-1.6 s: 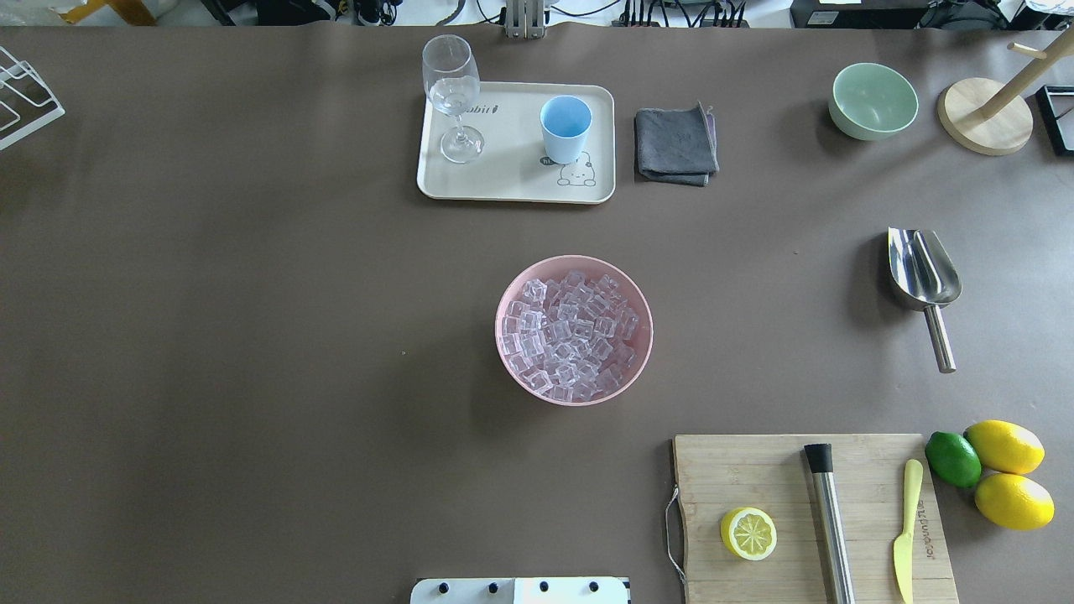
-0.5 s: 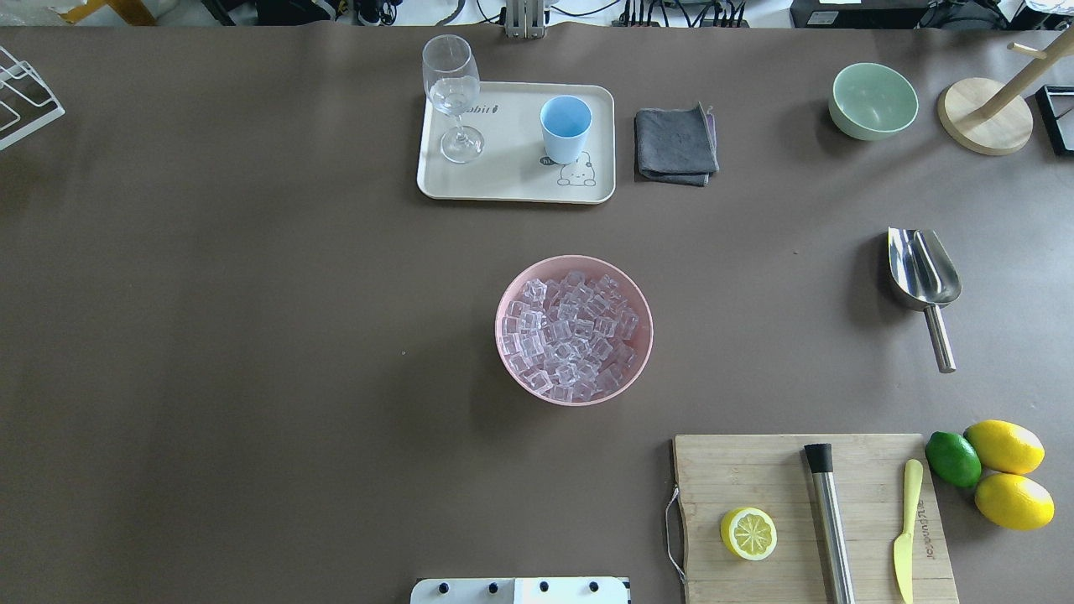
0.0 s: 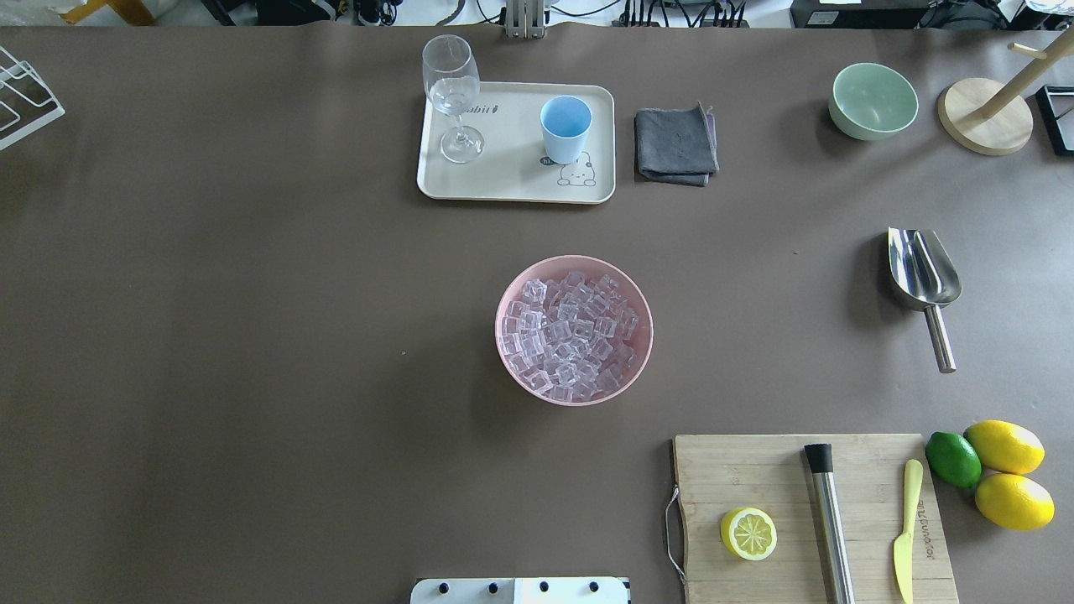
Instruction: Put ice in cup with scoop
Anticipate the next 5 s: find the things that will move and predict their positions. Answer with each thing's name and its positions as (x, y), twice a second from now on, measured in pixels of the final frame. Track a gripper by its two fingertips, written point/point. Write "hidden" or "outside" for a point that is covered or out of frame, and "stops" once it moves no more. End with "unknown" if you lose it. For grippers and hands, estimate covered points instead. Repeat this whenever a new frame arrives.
robot's left gripper: outside outside outside/(10, 297) (158, 269)/(155, 326) (233, 238)/(232, 292) (290, 270)/(287, 326) (349, 294)/(342, 351) (392, 326)/(382, 383) (412, 324)/(402, 379) (395, 293)/(385, 351) (368, 328)/(354, 388)
robot's right gripper: outside outside (1010, 286)/outside (1011, 305)/outside (996, 306)/(1062, 306) (954, 309)/(1017, 312) (925, 330)/(987, 333) (913, 344)/(971, 347) (906, 348)/(956, 351) (911, 351)/(946, 353) (917, 355)/(948, 356)

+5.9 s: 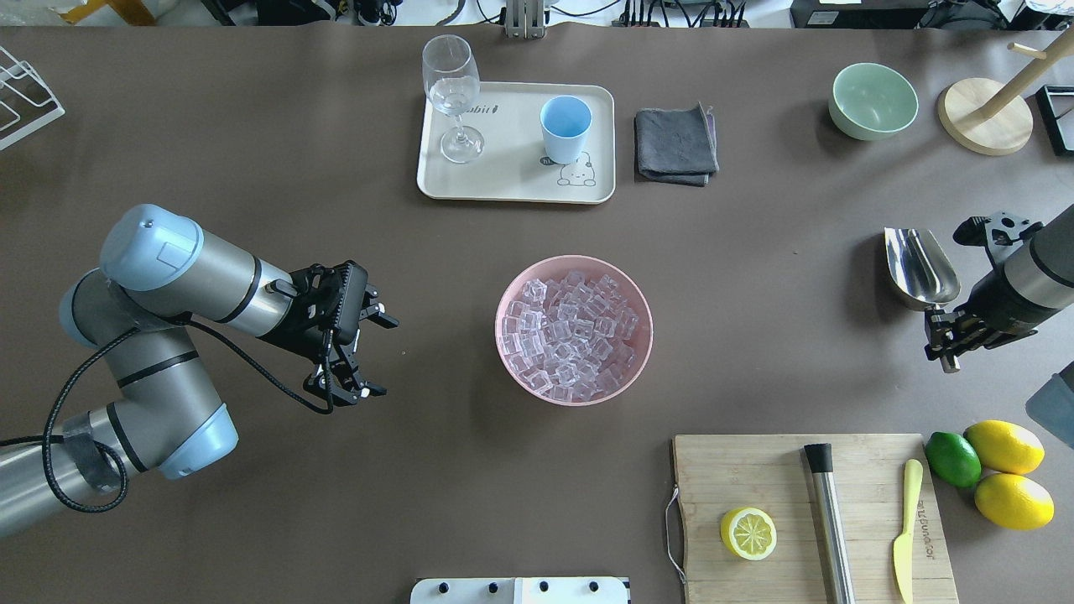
metal scoop: (923, 284) (928, 257) (933, 231) (918, 219) (863, 235) (809, 251) (779, 269) (749, 284) (717, 294) (698, 303) (679, 311)
robot's left gripper: (414, 338)/(400, 400) (434, 359)/(420, 421) (430, 337)/(417, 399) (441, 314)/(432, 376) (468, 309)/(461, 371) (476, 326)/(468, 389) (480, 323)/(473, 386) (475, 311)/(468, 373) (472, 314)/(465, 376) (469, 318)/(462, 380) (470, 323)/(463, 386)
robot's right gripper: (924, 354)/(938, 354) (946, 324)/(961, 321) (973, 301)/(987, 294) (960, 289)/(972, 280) (904, 293)/(913, 278) (894, 312)/(900, 294) (857, 316)/(861, 297) (820, 313)/(823, 295) (801, 319)/(803, 301) (789, 324)/(790, 306) (770, 330)/(772, 312)

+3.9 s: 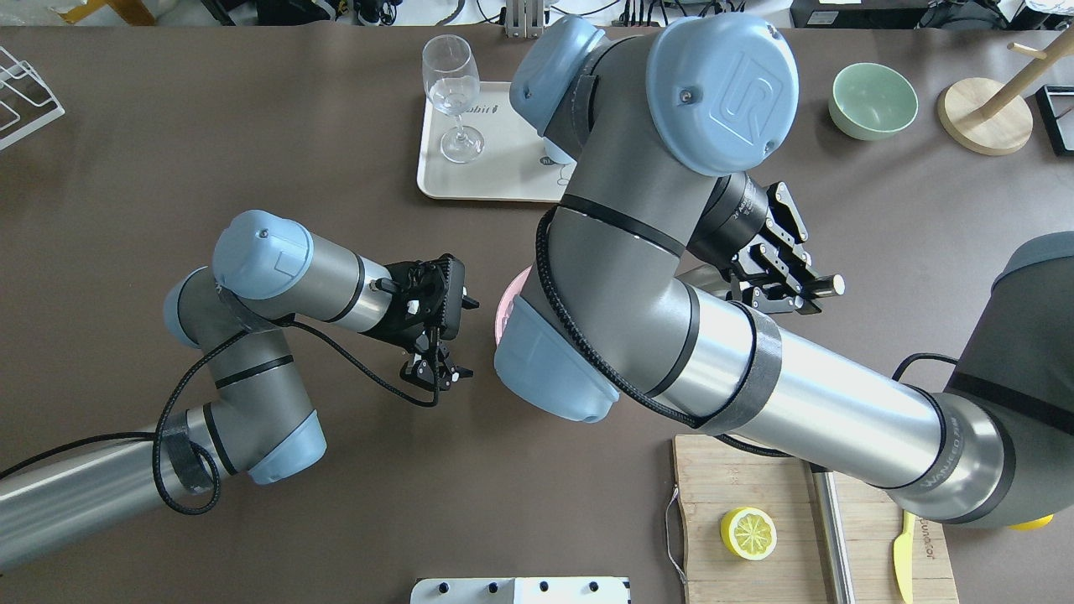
metal scoop: (722, 292) (703, 300) (684, 309) (665, 317) (653, 318) (640, 319) (629, 322) (630, 329) (631, 337) (630, 342) (628, 347)
robot's right gripper: (806, 313)/(809, 295) (792, 325)/(793, 307) (774, 328)/(776, 310) (758, 328)/(760, 310) (739, 324)/(741, 307) (724, 323)/(727, 306) (716, 332)/(718, 316) (724, 340)/(725, 323) (720, 341)/(721, 325) (705, 339)/(706, 323) (711, 346)/(711, 330)

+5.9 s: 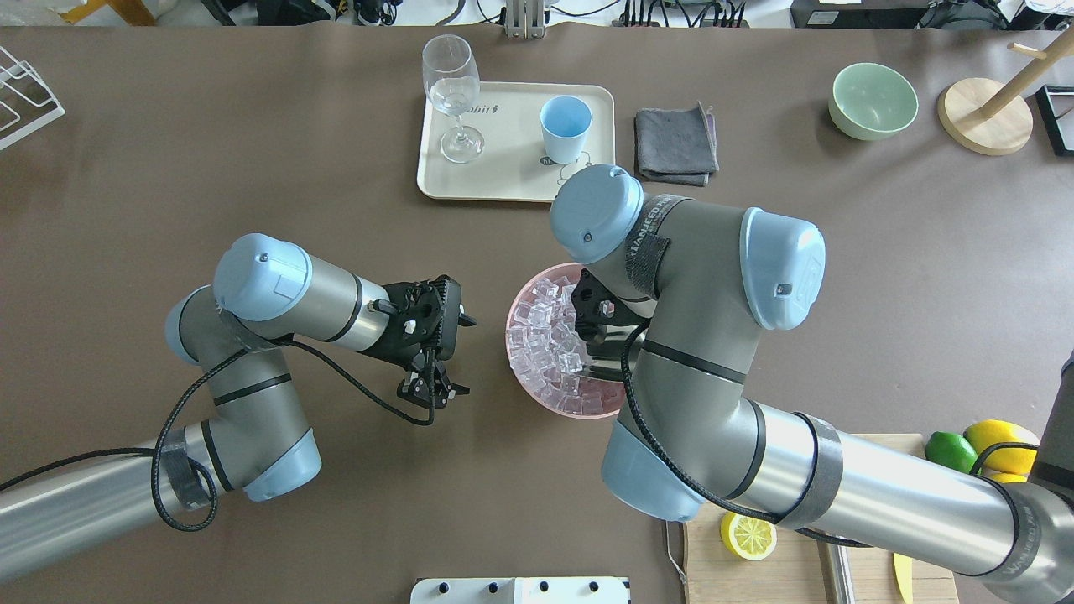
metal scoop: (624, 352) (624, 349) (624, 338) (623, 327) (623, 315) (618, 313) (615, 311) (614, 309) (617, 285) (622, 263) (639, 227)
pink bowl of ice: (584, 341) (582, 341) (584, 331) (587, 321) (589, 310) (576, 323) (568, 331) stops
small cluster of clear ice cubes: (572, 354) (575, 352) (577, 340) (579, 327) (581, 314) (576, 312) (572, 309) (567, 306) (570, 280) (577, 255) (609, 227)
robot's left gripper: (471, 329)/(463, 391) (471, 328)/(463, 391) (471, 328)/(464, 391) (471, 328)/(464, 390) (471, 328)/(463, 391) (470, 329)/(463, 391) (469, 330)/(462, 392) (469, 329)/(462, 392) (470, 326)/(462, 389) (452, 319)/(443, 381) (430, 322)/(420, 384)
robot's right gripper: (716, 361)/(716, 346) (712, 365)/(712, 350) (716, 356)/(716, 342) (715, 333)/(716, 318) (713, 328)/(714, 313) (712, 328)/(713, 312) (711, 328)/(712, 313) (712, 327)/(712, 311) (711, 314)/(713, 299) (713, 305)/(716, 290) (717, 274)/(726, 261)

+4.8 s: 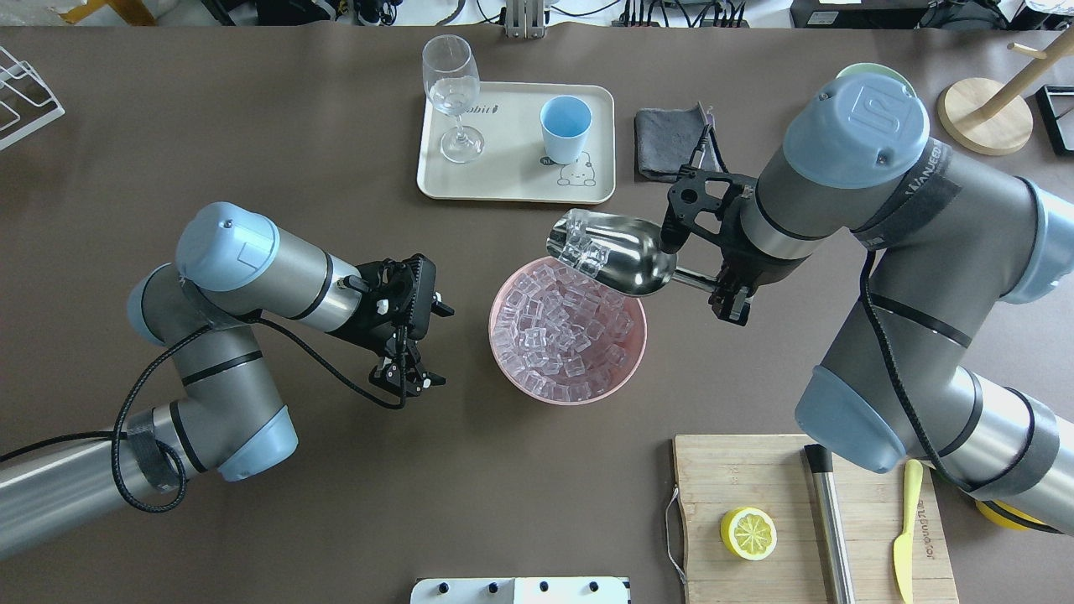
metal scoop: (626, 257) (659, 183) (676, 169) (668, 151) (651, 139) (604, 124) (574, 112) stops
small cluster of clear ice cubes: (582, 245) (650, 199) (671, 185) (666, 164) (649, 153) hidden hidden hidden hidden hidden hidden
robot's left gripper: (440, 319)/(430, 381) (401, 323)/(391, 388) (317, 319)/(308, 387) (180, 328)/(182, 384) (79, 305)/(95, 355) outside outside outside outside stops
robot's right gripper: (716, 288)/(722, 274) (713, 268)/(725, 258) (720, 263)/(733, 254) (694, 235)/(709, 229) (628, 215)/(643, 213) (588, 197)/(605, 197) (573, 172)/(590, 175) (566, 170)/(582, 174) (571, 174)/(588, 178) stops

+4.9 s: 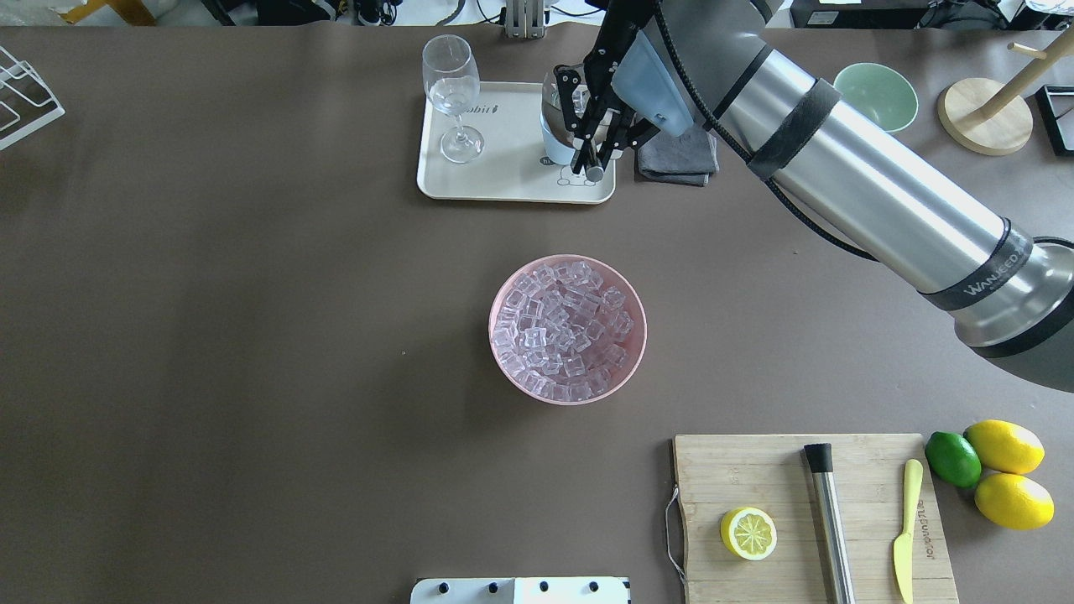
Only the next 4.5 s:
metal scoop: (574, 111) (575, 114) (576, 116) (576, 119) (577, 122) (582, 126) (651, 134) (738, 155) (834, 187) (865, 199)
robot's right gripper: (573, 176)/(589, 180) (573, 175)/(589, 180) (574, 174)/(590, 179) (575, 169)/(590, 175) (569, 168)/(585, 176) (578, 174)/(593, 181) (650, 201)/(665, 203) (791, 253)/(807, 251) (877, 281)/(893, 278) (871, 297)/(886, 296)

